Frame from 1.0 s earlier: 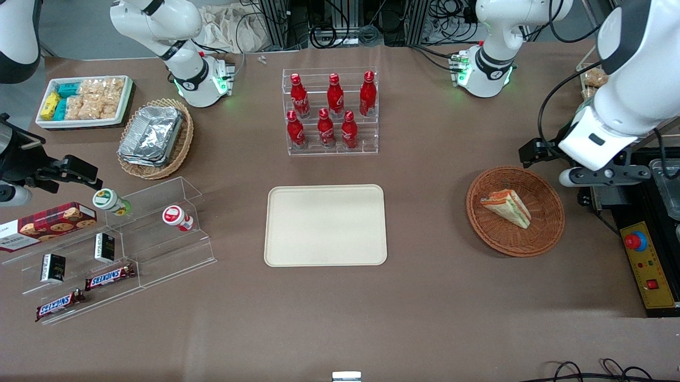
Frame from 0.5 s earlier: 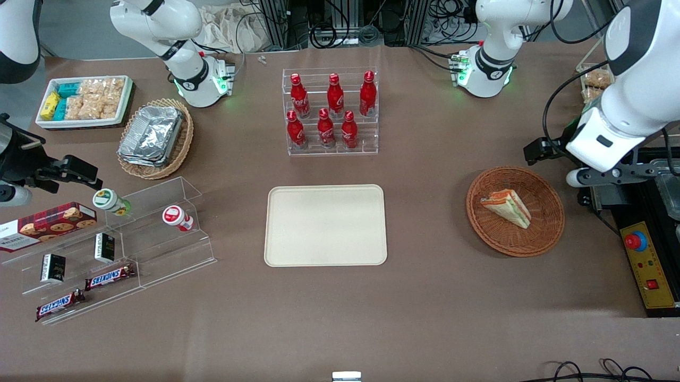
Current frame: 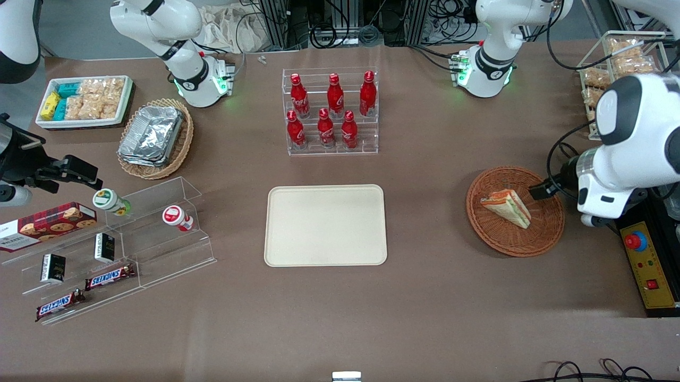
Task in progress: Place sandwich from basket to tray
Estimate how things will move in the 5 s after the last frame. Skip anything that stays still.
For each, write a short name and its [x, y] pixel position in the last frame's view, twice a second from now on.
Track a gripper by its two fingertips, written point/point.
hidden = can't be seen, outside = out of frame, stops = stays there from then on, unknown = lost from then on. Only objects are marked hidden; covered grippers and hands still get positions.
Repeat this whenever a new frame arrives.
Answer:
wrapped triangular sandwich: [508, 207] [508, 207] [508, 207] [508, 207] [513, 183] [439, 193] hidden [369, 219] stops
gripper: [534, 192]/[563, 173] [522, 208]/[540, 186] [504, 214]/[521, 191] [506, 211]/[514, 202] [513, 180]/[519, 178] [434, 174]/[441, 175] [377, 203]/[383, 204] [367, 211]/[373, 212] [362, 215]/[381, 217] [410, 207]/[445, 206] [515, 182]/[557, 184]

